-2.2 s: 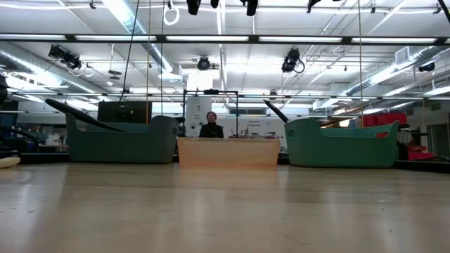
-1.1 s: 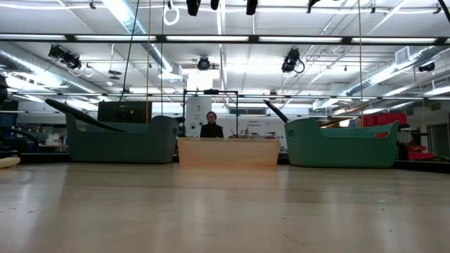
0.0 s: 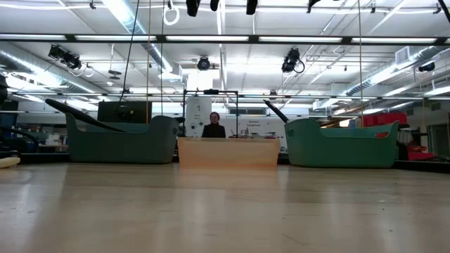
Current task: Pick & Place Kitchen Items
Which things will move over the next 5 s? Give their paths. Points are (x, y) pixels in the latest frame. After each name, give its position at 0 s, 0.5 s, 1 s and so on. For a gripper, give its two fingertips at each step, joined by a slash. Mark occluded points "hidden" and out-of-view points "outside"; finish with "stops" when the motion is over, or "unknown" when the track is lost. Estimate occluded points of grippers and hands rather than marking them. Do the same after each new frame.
slotted spatula with black handle: (252, 1) (252, 1) (252, 1) (252, 1) (254, 1) (255, 1) (252, 0) (269, 0) (296, 0) (312, 0) (333, 0)

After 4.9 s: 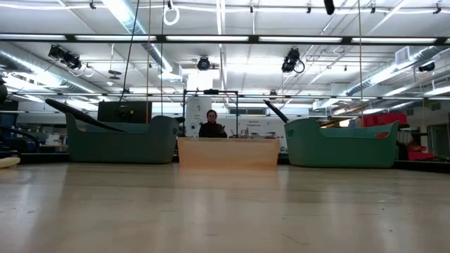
slotted spatula with black handle: (328, 0) (353, 0) (364, 0) (363, 0) (357, 0) (349, 4) (352, 20) (356, 39) (360, 54) (364, 70) (368, 83)
robot's right gripper: outside outside outside/(353, 2) outside/(352, 1) outside/(349, 6) (345, 13)/(346, 17) (344, 32)/(346, 34) (359, 58)/(360, 58) (370, 74)/(372, 73) (373, 80)/(374, 78) (383, 103)/(383, 100)

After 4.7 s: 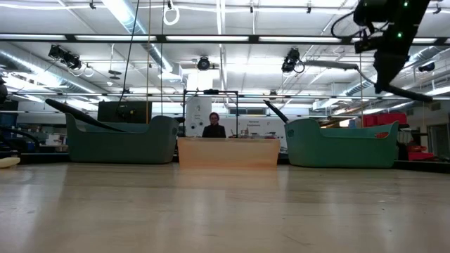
slotted spatula with black handle: (366, 77) (369, 87) (369, 87) (370, 91) (373, 102) (376, 108) (375, 104) (365, 98) (357, 100) (356, 104) (356, 107)
robot's right gripper: (376, 91)/(377, 89) (382, 103)/(383, 100) (382, 103)/(383, 100) (382, 103)/(383, 100) (388, 120)/(389, 117) (397, 122)/(396, 118) (395, 117)/(394, 112) (385, 104)/(383, 99) (376, 104)/(371, 99) (374, 111)/(368, 105) (373, 112)/(367, 106)

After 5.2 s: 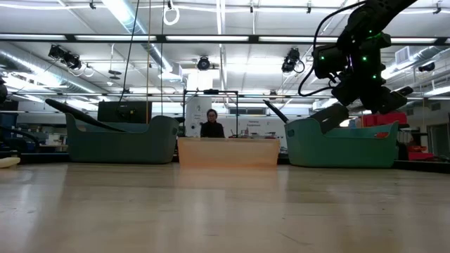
slotted spatula with black handle: (356, 109) (356, 109) (356, 110) (356, 111) (356, 112) (356, 134) stops
robot's right gripper: (373, 112)/(367, 107) (373, 112)/(366, 107) (373, 112)/(366, 107) (373, 114)/(366, 109) (373, 114)/(366, 109) (373, 117)/(361, 107) (373, 114)/(362, 103) (369, 107)/(361, 97) (364, 106)/(358, 98) (341, 96)/(339, 92) (329, 83)/(328, 83)

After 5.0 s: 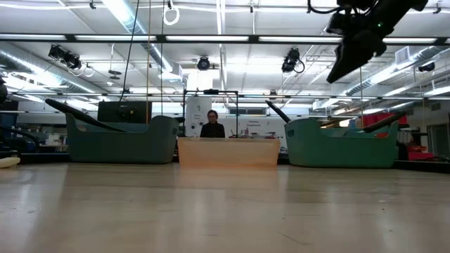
robot's left gripper: outside outside outside outside outside (148, 2)/(148, 0) (129, 16)/(128, 15) (97, 42)/(97, 41) (86, 56)/(85, 55) (82, 56)/(81, 55) (80, 53)/(80, 52)
robot's right gripper: (329, 83)/(328, 83) (309, 53)/(308, 55) (301, 17)/(301, 17) outside outside outside outside stops

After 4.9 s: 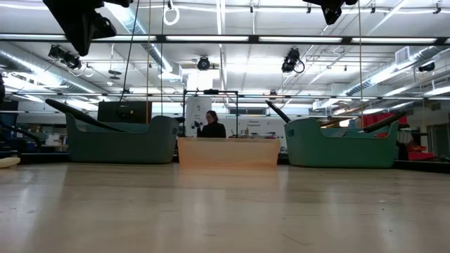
robot's left gripper: (83, 54)/(83, 54) (43, 70)/(43, 70) outside outside outside outside outside (4, 148)/(4, 148) (4, 151)/(4, 151) outside (1, 165)/(1, 165)

